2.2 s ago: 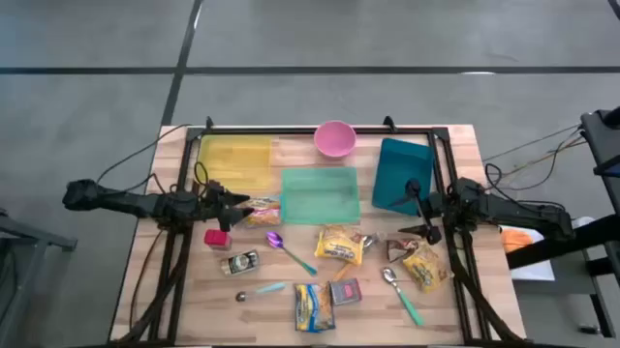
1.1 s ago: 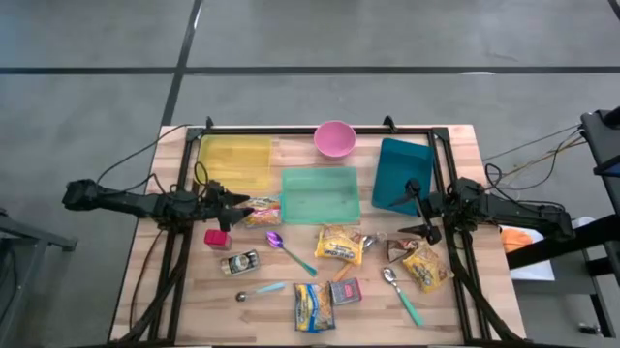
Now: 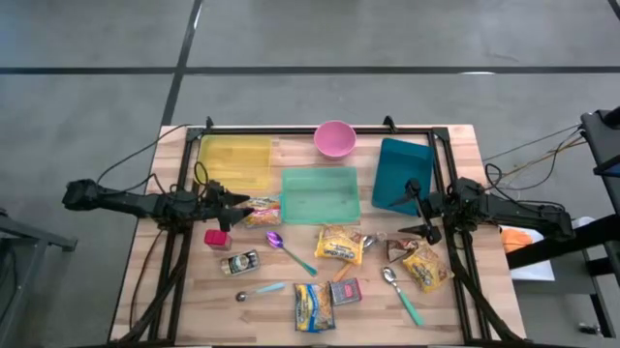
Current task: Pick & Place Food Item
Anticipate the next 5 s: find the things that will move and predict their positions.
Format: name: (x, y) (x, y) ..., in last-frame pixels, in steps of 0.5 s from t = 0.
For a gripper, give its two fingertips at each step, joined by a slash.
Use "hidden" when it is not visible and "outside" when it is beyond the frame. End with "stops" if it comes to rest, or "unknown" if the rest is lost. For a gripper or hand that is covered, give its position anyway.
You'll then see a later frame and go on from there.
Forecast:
robot's left gripper: (250, 198)/(254, 210) (250, 198)/(254, 210) (250, 198)/(254, 210) (250, 198)/(254, 210) (250, 198)/(254, 210) (246, 189)/(253, 201) (252, 197)/(253, 216) (263, 204)/(262, 227) (270, 218)/(270, 242) (272, 228)/(270, 252) (278, 226)/(275, 251)
robot's right gripper: (398, 231)/(389, 207) (398, 231)/(389, 207) (398, 231)/(389, 207) (398, 231)/(389, 207) (398, 231)/(389, 207) (398, 231)/(389, 207) (406, 224)/(394, 202) (421, 231)/(403, 209) (403, 220)/(390, 199) (389, 212)/(387, 191) (392, 209)/(391, 189)

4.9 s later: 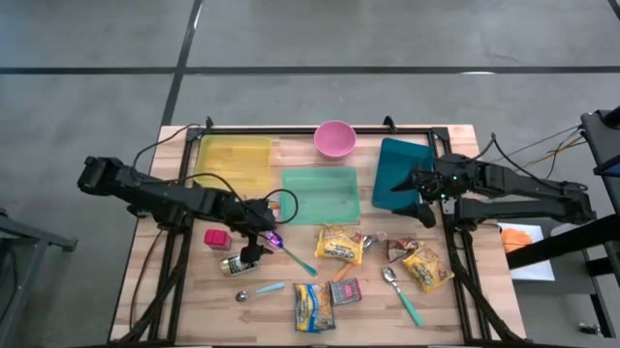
purple spoon with teal handle: (290, 252) (290, 252) (290, 252) (290, 252) (289, 253) (289, 254) (289, 253) (286, 251) (282, 236) (283, 208) (304, 187)
robot's left gripper: (276, 228)/(273, 253) (279, 228)/(277, 250) (289, 238)/(285, 255) (293, 246)/(286, 262) (292, 247)/(285, 262) (288, 248)/(286, 253) (285, 251)/(285, 251) (282, 251)/(282, 251) (281, 237)/(281, 237) (273, 191)/(273, 192) (302, 188)/(302, 188)

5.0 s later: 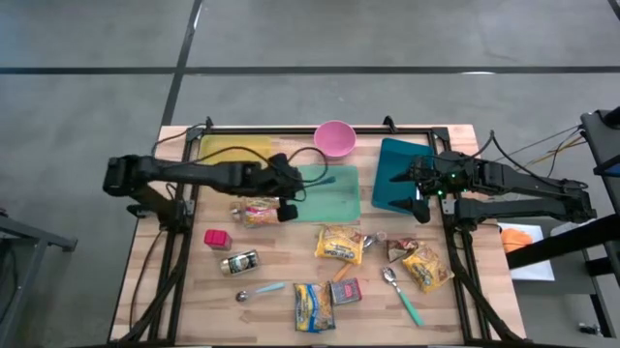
purple spoon with teal handle: (304, 187) (313, 194) (313, 203) (312, 208) stops
robot's left gripper: (302, 188)/(302, 188) (313, 195)/(313, 196) (311, 203)/(311, 203) (309, 209)/(310, 209) (308, 205)/(309, 212) (315, 192)/(318, 200) (299, 182)/(302, 191) (283, 181)/(287, 190) stops
robot's right gripper: (388, 204)/(389, 183) (388, 204)/(389, 183) (388, 204)/(389, 183) (388, 204)/(389, 183) (388, 204)/(390, 184) (383, 206)/(389, 188) (385, 206)/(395, 187) (381, 229)/(393, 210) (383, 238)/(396, 219) (377, 244)/(388, 225) (383, 243)/(393, 224)

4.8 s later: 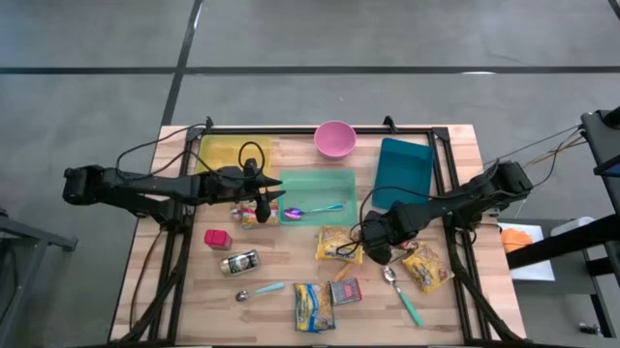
robot's right gripper: (380, 244)/(390, 225) (379, 244)/(388, 224) (379, 244)/(388, 224) (381, 237)/(384, 229) (381, 236)/(383, 231) (382, 236)/(383, 233) (380, 241)/(382, 237) (375, 241)/(382, 228) (379, 235)/(393, 222) (379, 236)/(392, 224) (382, 237)/(392, 228)

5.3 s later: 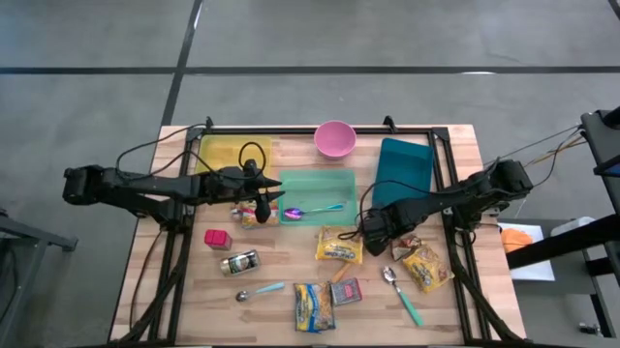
robot's right gripper: (381, 238)/(392, 229) (383, 240)/(391, 233) (383, 239)/(390, 233) (381, 232)/(388, 226) (394, 203)/(403, 197) (412, 196)/(421, 192) (405, 203)/(414, 201) (401, 204)/(409, 201) (401, 207)/(414, 202) stops

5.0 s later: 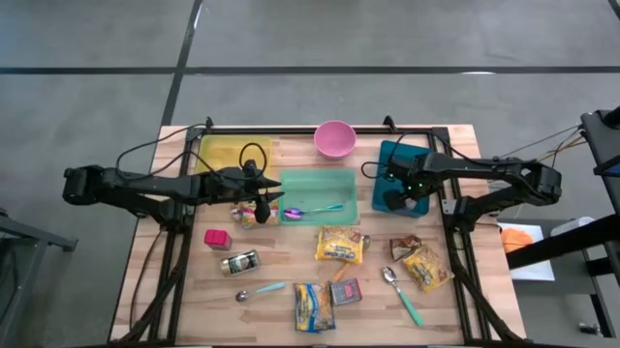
robot's right gripper: (399, 204)/(414, 197) (400, 195)/(409, 191) (395, 209)/(396, 208) (390, 217)/(391, 216) (392, 232)/(392, 230) (393, 249)/(394, 236) (394, 254)/(391, 236) (393, 252)/(391, 242) (392, 248)/(392, 245) (396, 245)/(394, 237) (395, 244)/(394, 239)

